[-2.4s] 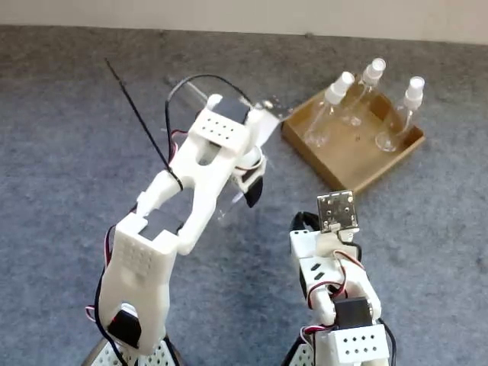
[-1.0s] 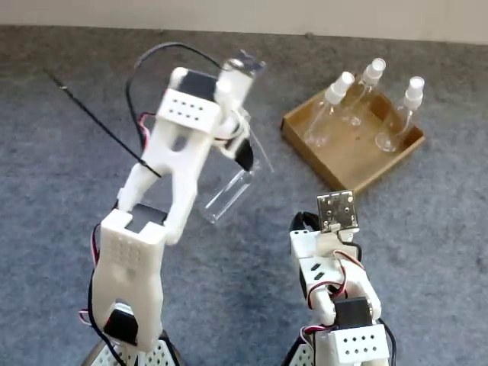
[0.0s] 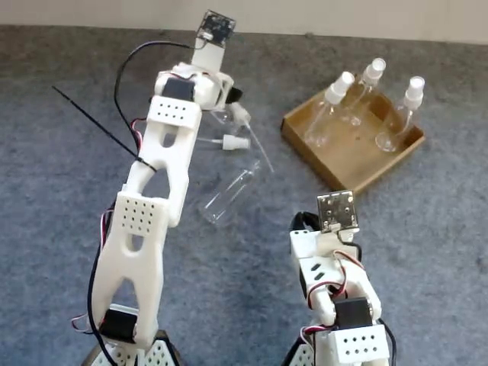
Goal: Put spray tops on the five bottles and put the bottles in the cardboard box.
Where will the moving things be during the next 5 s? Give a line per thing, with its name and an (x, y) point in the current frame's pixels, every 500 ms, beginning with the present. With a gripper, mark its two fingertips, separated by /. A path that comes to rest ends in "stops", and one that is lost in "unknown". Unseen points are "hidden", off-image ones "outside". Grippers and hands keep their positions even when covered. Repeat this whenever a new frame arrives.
clear plastic bottle: (201, 104) (200, 108) (194, 130) (185, 156) (177, 164) (170, 172) (167, 175) stops
white spray top with tube: (222, 142) (222, 143) (224, 155) (226, 170) stops
white spray top with tube: (248, 128) (248, 128) (248, 128) (248, 128) (248, 128) (248, 128) (248, 128) (248, 128) (249, 137) (250, 137) (232, 125)
left gripper: (200, 85)/(241, 94) (194, 95)/(221, 99) (192, 122)/(213, 127) (194, 132)/(215, 138) (204, 124)/(225, 132) (213, 116)/(235, 125) (222, 114)/(244, 123) (229, 116)/(251, 125) (235, 124)/(249, 130) (236, 124)/(249, 129) (223, 115)/(236, 120)

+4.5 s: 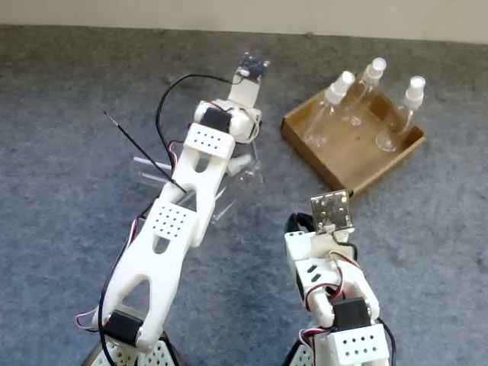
clear plastic bottle: (230, 194) (230, 194) (231, 196) (234, 198) (237, 200) stops
clear plastic bottle: (167, 175) (167, 175) (166, 177) (164, 180) (162, 183) (162, 184) (162, 184) (162, 184) (167, 181) (172, 175) (172, 175)
white spray top with tube: (225, 172) (223, 171) (222, 173) (223, 177) (224, 181) stops
white spray top with tube: (250, 137) (232, 125) (205, 121) (171, 123) (138, 124) (105, 135) (93, 140) (103, 162) (122, 185) (140, 186) (141, 189)
left gripper: (236, 124)/(249, 129) (223, 115)/(236, 120) (197, 112)/(211, 117) (164, 114)/(178, 119) (131, 116)/(145, 120) (97, 127)/(111, 131) (85, 136)/(99, 140) (98, 168)/(111, 172) (117, 191)/(130, 197) (135, 191)/(149, 197) (135, 192)/(149, 199)

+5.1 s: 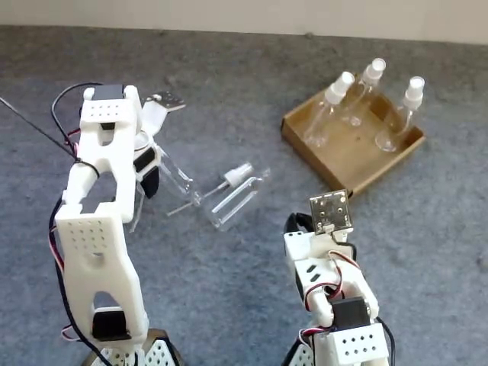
white spray top with tube: (141, 190) (143, 211) stops
left gripper: (135, 192)/(149, 199) (120, 184)/(154, 198) (114, 181)/(156, 200) (122, 209)/(168, 228) (130, 219)/(178, 232) (128, 222)/(178, 232) (125, 219)/(174, 227) (116, 214)/(165, 219) (110, 211)/(160, 215) stops
right gripper: (292, 213)/(297, 213) (292, 213)/(297, 213) (292, 213)/(300, 213) (290, 214)/(306, 211) (278, 219)/(309, 210) (281, 222)/(313, 213) (285, 206)/(319, 199) (282, 197)/(318, 189) (251, 192)/(288, 185) (229, 192)/(263, 191) (229, 200)/(260, 203)

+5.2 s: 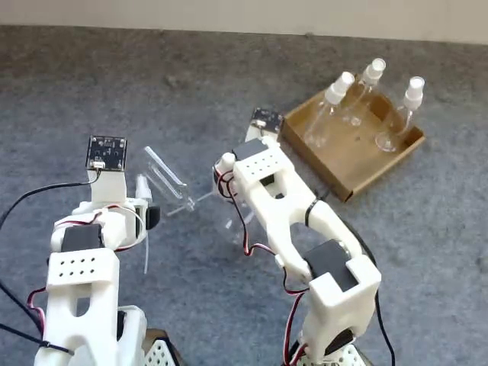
clear plastic bottle: (246, 211) (270, 216) (274, 217) (276, 217) (280, 217) (289, 212) (297, 206) (302, 203) (303, 197) (303, 200) (303, 195)
left gripper: (109, 210)/(159, 214) (109, 210)/(159, 214) (109, 210)/(159, 214) (109, 210)/(159, 213) (109, 210)/(159, 213) (109, 210)/(159, 213) (109, 210)/(159, 213) (118, 211)/(168, 217) (136, 213)/(185, 227) (146, 209)/(191, 234) (157, 197)/(198, 224)
right gripper: (231, 204)/(262, 207) (253, 222)/(282, 217) (258, 220)/(286, 215) (261, 217)/(289, 211) (265, 215)/(293, 209) (270, 204)/(301, 197) (273, 193)/(308, 186) (278, 193)/(315, 187) (281, 188)/(318, 183) (280, 193)/(318, 187) (280, 186)/(318, 181)

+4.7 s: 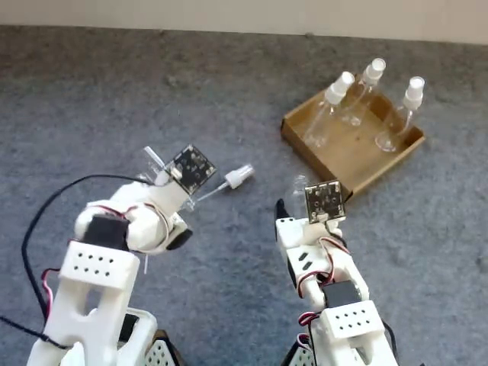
clear plastic bottle: (302, 204) (303, 189) (303, 186) (303, 186) (303, 186) (303, 186) (303, 186) (296, 188) (279, 193) (271, 193) (276, 192)
clear plastic bottle: (167, 178) hidden (167, 178) (167, 178) (167, 178) (167, 178) (164, 169) (162, 165) stops
white spray top with tube: (225, 184) (225, 184) (225, 184) (225, 184) (225, 184) (225, 184) hidden hidden (224, 38) (241, 47) (267, 61)
left gripper: (146, 207)/(191, 235) (165, 190)/(204, 217) (194, 174)/(225, 199) (205, 175)/(230, 196) (216, 177)/(234, 194) (227, 178)/(239, 191) (236, 138)/(247, 149) (235, 90)/(255, 99) (213, 41)/(249, 48) (220, 29)/(267, 35) (245, 40)/(296, 50)
right gripper: (280, 199)/(317, 192) (281, 178)/(319, 173) (281, 175)/(319, 171) (281, 175)/(319, 171) (281, 175)/(319, 171) (281, 175)/(319, 171) (281, 175)/(319, 171) (273, 177)/(310, 171) (255, 183)/(289, 171) (248, 183)/(281, 169) (251, 178)/(287, 165)

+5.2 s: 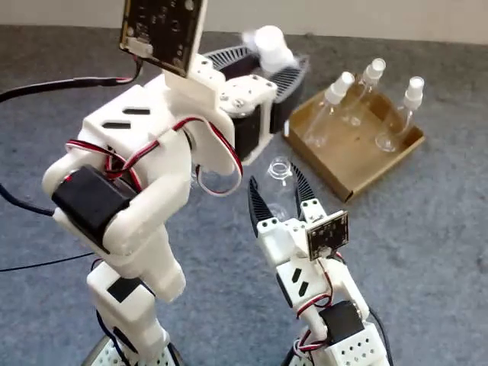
white spray top with tube: (277, 66) (257, 98) (246, 122) (269, 116) (274, 121) (275, 128) (276, 137) (278, 157) (279, 166) (278, 167) (276, 170)
left gripper: (255, 45)/(307, 56) (234, 75)/(285, 90) (222, 98)/(273, 115) (248, 90)/(295, 105) (255, 95)/(300, 109) (256, 103)/(301, 118) (259, 114)/(301, 129) (265, 139)/(299, 152) (264, 147)/(304, 171) (260, 144)/(313, 189) (231, 161)/(276, 196)

